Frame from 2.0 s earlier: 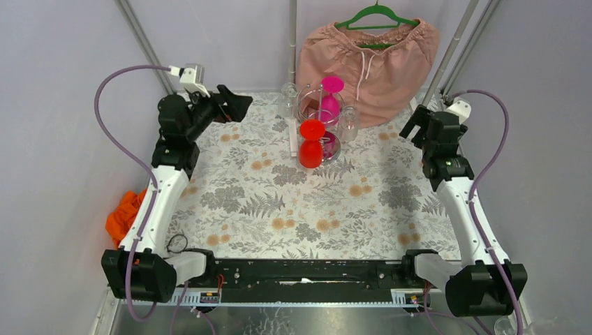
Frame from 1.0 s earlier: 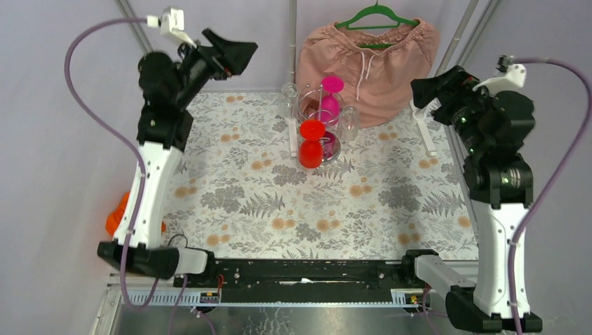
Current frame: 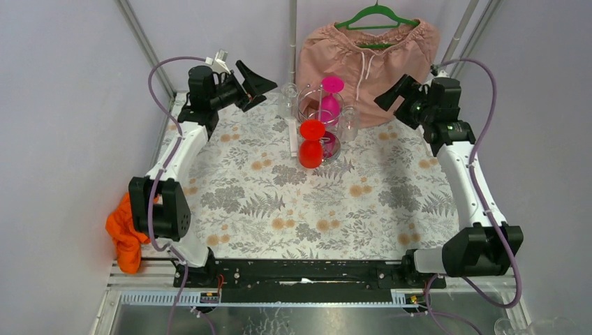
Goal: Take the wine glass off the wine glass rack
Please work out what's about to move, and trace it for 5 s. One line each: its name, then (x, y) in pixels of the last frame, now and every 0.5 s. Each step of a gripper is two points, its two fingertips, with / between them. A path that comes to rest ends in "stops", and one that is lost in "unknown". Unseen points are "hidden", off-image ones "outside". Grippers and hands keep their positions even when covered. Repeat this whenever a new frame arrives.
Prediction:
red wine glass: (312, 144) (312, 144) (312, 144) (312, 144) (312, 144) (311, 145) (312, 151) (312, 155) (312, 160) (313, 177) (315, 209)
chrome wine glass rack: (320, 129) (320, 129) (320, 129) (320, 129) (320, 129) (320, 129) (321, 130) (322, 133) (324, 139) (323, 146) (320, 154)
pink wine glass: (330, 101) (330, 101) (330, 101) (330, 101) (330, 103) (329, 105) (330, 110) (329, 113) (330, 117) (328, 125) (323, 138)
clear wine glass: (288, 102) (288, 102) (288, 102) (288, 102) (288, 102) (288, 103) (288, 106) (288, 110) (288, 115) (286, 124) (282, 136)
clear wine glass: (348, 122) (348, 122) (348, 122) (348, 122) (348, 123) (348, 125) (349, 133) (350, 136) (352, 140) (352, 146) (351, 155)
robot's left gripper: (269, 96)/(278, 83) (258, 93)/(272, 82) (237, 96)/(259, 85) (235, 97)/(258, 86) (236, 98)/(258, 87) stops
robot's right gripper: (376, 99)/(395, 111) (328, 69)/(351, 73) (314, 88)/(338, 87) (309, 89)/(325, 89) (316, 91)/(320, 90) (317, 91)/(321, 90) (322, 98)/(325, 97) (321, 102)/(325, 101) (322, 106)/(325, 105) (322, 115)/(325, 113) (318, 127)/(322, 126)

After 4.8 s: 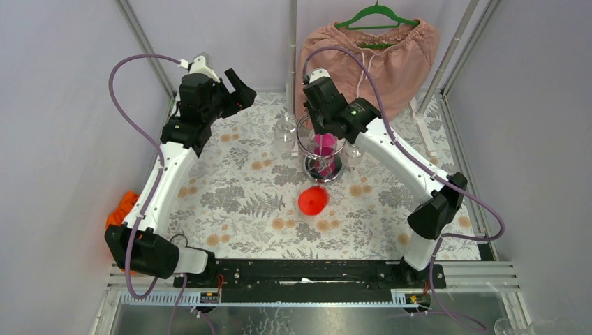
red wine glass: (313, 201) (320, 222) (319, 228) (319, 228) (319, 228) (319, 228) (319, 228) (319, 228) (319, 228) (313, 228) (299, 229)
chrome wine glass rack: (321, 151) (318, 161) (315, 166) stops
pink wine glass: (325, 135) (321, 144) (317, 149) (318, 148) (319, 145) stops
clear wine glass: (284, 132) (279, 144) (275, 152) stops
clear wine glass: (352, 152) (349, 162) stops
robot's left gripper: (236, 101)/(257, 91) (235, 102)/(257, 92) (235, 103)/(257, 93) (235, 104)/(257, 94) (235, 105)/(257, 96) (233, 107)/(256, 97) (242, 112)/(266, 104) (238, 113)/(262, 105) (237, 116)/(260, 108) (234, 122)/(258, 114) (231, 125)/(256, 117)
robot's right gripper: (320, 123)/(324, 121) (314, 131)/(318, 130) (311, 137)/(315, 135) (313, 136)/(317, 134) (310, 123)/(323, 120) (333, 130)/(346, 128) (354, 181)/(366, 180) (345, 216)/(356, 214) (318, 244)/(334, 237) (309, 250)/(325, 244) (308, 253)/(323, 247)

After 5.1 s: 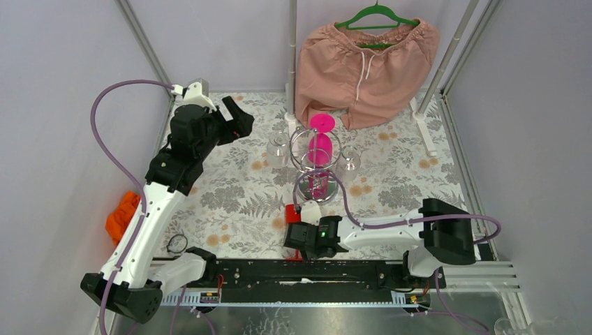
red wine glass: (297, 229) (288, 229) (277, 229) (257, 229) (244, 229) (243, 229) (243, 229) (243, 229) (245, 230) (253, 230) (269, 234)
robot's left gripper: (231, 125)/(256, 118) (229, 126)/(255, 119) (225, 128)/(252, 121) (223, 136)/(249, 129) (217, 150)/(242, 139) (214, 174)/(239, 164) (231, 199)/(254, 191) (234, 211)/(257, 203) (236, 215)/(257, 208) (246, 215)/(267, 209) (260, 220)/(284, 215)
robot's right gripper: (308, 253)/(323, 248) (291, 244)/(306, 239) (284, 252)/(298, 245) (265, 249)/(279, 241) (263, 249)/(277, 241) (290, 231)/(307, 224) (313, 225)/(330, 219) (316, 226)/(333, 220) (319, 229)/(336, 223) (321, 233)/(337, 226) (323, 234)/(340, 228)

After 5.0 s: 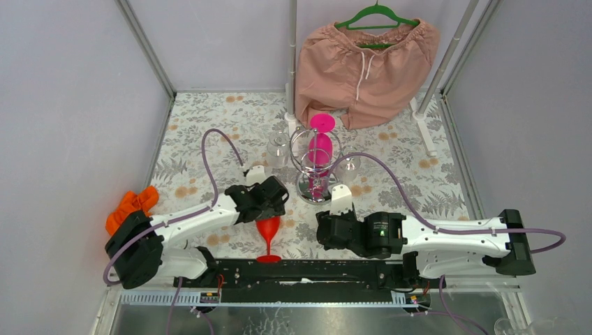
red wine glass: (268, 234) (273, 238) (274, 243) (268, 249) (271, 231) (283, 218) (289, 201) (292, 195) (295, 197) stops
robot's left gripper: (259, 219)/(283, 214) (265, 227)/(289, 225) (267, 231)/(291, 230) (256, 242)/(279, 239) (269, 211)/(295, 210) (275, 196)/(302, 206) (309, 178)/(331, 204) (299, 176)/(315, 208) (301, 183)/(315, 216) stops
robot's right gripper: (323, 234)/(340, 228) (324, 234)/(340, 228) (324, 234)/(341, 229) (324, 235)/(340, 229) (323, 219)/(340, 214) (341, 176)/(359, 172) (344, 159)/(365, 154) (314, 173)/(331, 163) (307, 172)/(322, 163) (286, 188)/(299, 179) (296, 187)/(299, 185)

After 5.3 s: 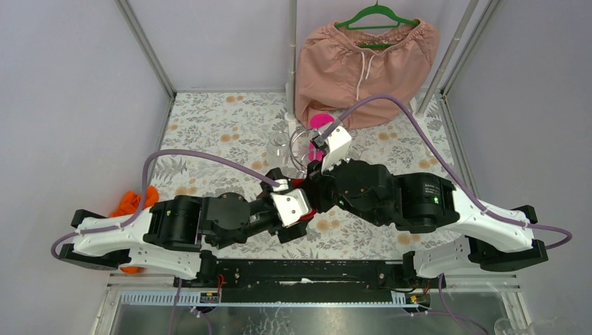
red wine glass: (297, 200) (294, 189) (296, 191) (300, 192) (305, 189) (309, 184) (346, 147) (393, 106) (406, 103) (404, 116) (404, 124)
robot's left gripper: (301, 186)/(314, 220) (291, 167)/(315, 202) (289, 174)/(313, 206) (295, 180)/(318, 212) (292, 179)/(317, 209) (242, 156)/(268, 179) (239, 138)/(276, 149) (222, 77)/(268, 76) (231, 72)/(261, 67) (218, 98)/(242, 88) (214, 97)/(240, 88)
robot's right gripper: (297, 186)/(300, 184) (302, 174)/(305, 173) (305, 175)/(307, 174) (309, 178)/(311, 177) (311, 178)/(313, 177) (326, 174)/(328, 173) (370, 132)/(371, 132) (406, 102)/(408, 102) (427, 101)/(428, 101) (422, 117)/(423, 117) (419, 116)/(420, 116)

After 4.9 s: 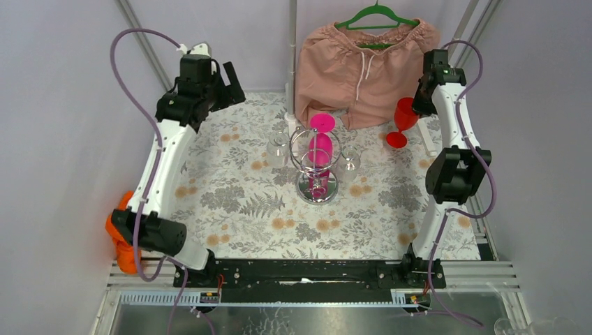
red wine glass: (404, 120) (402, 132) (400, 138) stops
robot's left gripper: (218, 102)/(244, 93) (216, 102)/(242, 93) (219, 103)/(245, 94) (227, 107)/(253, 99) stops
robot's right gripper: (420, 115)/(421, 115) (416, 129)/(417, 130) (416, 133)/(417, 134) (411, 130)/(420, 133) (405, 106)/(415, 111) (365, 137)/(371, 141) (359, 147)/(365, 151) (358, 147)/(365, 152) (354, 150)/(359, 153) stops

